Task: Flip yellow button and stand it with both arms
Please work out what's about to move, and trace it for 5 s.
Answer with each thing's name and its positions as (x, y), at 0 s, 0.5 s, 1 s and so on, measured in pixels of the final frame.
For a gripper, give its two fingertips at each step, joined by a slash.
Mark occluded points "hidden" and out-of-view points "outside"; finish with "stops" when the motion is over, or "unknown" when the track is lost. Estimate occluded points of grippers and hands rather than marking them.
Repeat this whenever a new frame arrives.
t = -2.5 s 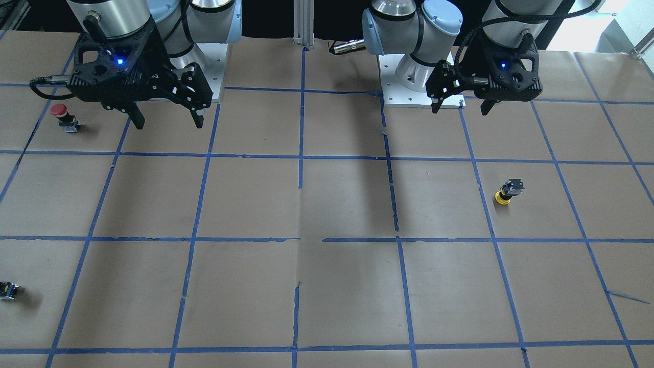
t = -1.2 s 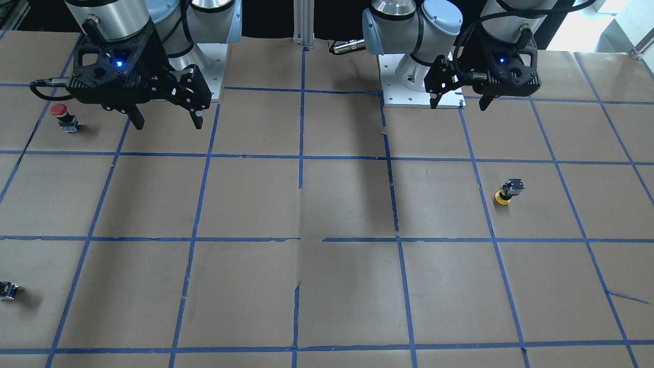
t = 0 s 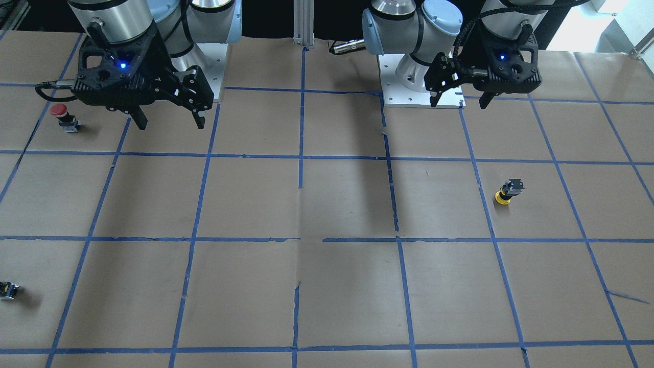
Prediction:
yellow push button: (509, 191) (509, 191) (509, 191) (509, 191) (509, 191) (509, 191) (508, 191) (508, 190) (491, 190) (473, 191) (453, 190)
robot's left gripper: (480, 108)/(435, 106) (500, 121)/(456, 122) (564, 164)/(529, 173) (566, 183)/(535, 193) (532, 183)/(505, 194) (521, 184)/(496, 194) (518, 184)/(502, 189) (521, 182)/(506, 187) (518, 184)/(505, 188) (510, 188)/(497, 192) (465, 181)/(457, 185)

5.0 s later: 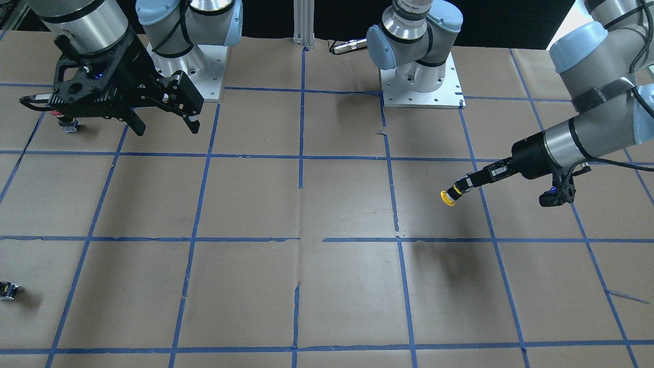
yellow push button: (456, 191) (392, 172) (328, 139) (297, 120) (283, 108) (269, 95) (263, 89) (259, 87) (257, 86) (255, 85) (230, 101)
robot's left gripper: (468, 182)/(460, 186) (400, 163)/(396, 167) (336, 131)/(334, 135) (302, 103)/(301, 107) (289, 92)/(288, 97) (280, 84)/(280, 89) (274, 80)/(273, 86) (270, 78)/(269, 83) (269, 77)/(269, 83) (269, 76)/(269, 82) (275, 70)/(275, 79)
robot's right gripper: (194, 129)/(145, 130) (187, 109)/(153, 110) (197, 93)/(179, 93) (208, 103)/(199, 114) (204, 93)/(209, 114) (210, 94)/(220, 120) (235, 89)/(242, 117) (247, 80)/(255, 110) (255, 73)/(259, 96) (259, 79)/(261, 91) (258, 71)/(260, 85)

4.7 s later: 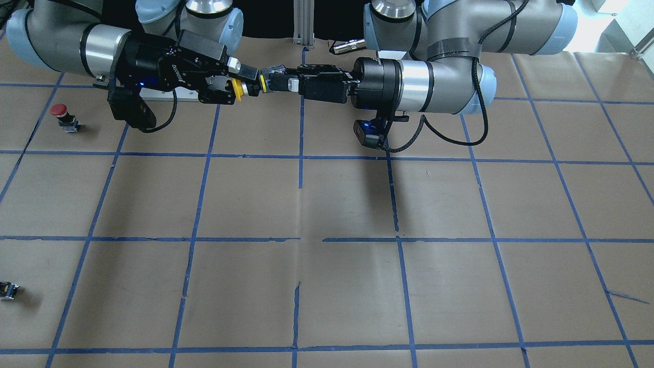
yellow push button: (254, 85) (216, 111) (178, 137) (140, 162) (106, 174) (72, 186) (42, 195) stops
robot's left gripper: (270, 75)/(269, 82) (282, 71)/(281, 80) (340, 129)/(328, 144) (432, 156)/(400, 167) (493, 121)/(449, 129) (486, 117)/(442, 124) (480, 121)/(435, 124) (489, 119)/(444, 122) (495, 114)/(448, 117) (497, 118)/(450, 121) (502, 119)/(456, 122)
robot's right gripper: (259, 77)/(261, 90) (255, 71)/(257, 85) (199, 105)/(197, 116) (146, 163)/(135, 169) (97, 201)/(82, 207) (52, 210)/(36, 216) (51, 194)/(36, 202) (44, 189)/(29, 197) (52, 185)/(25, 200) (29, 180)/outside (16, 162)/outside

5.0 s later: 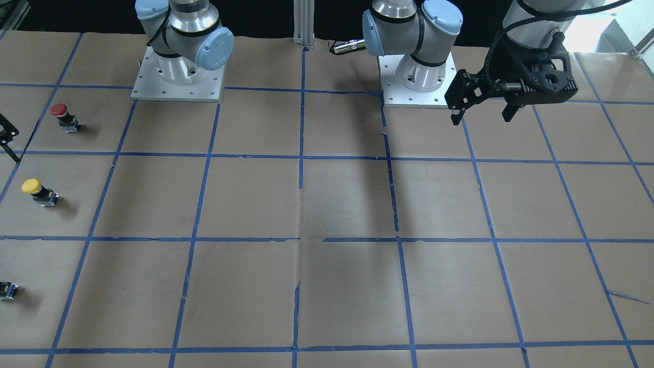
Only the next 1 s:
robot's right gripper: (15, 164)/outside (84, 145)/(25, 172) (193, 150)/(139, 166)

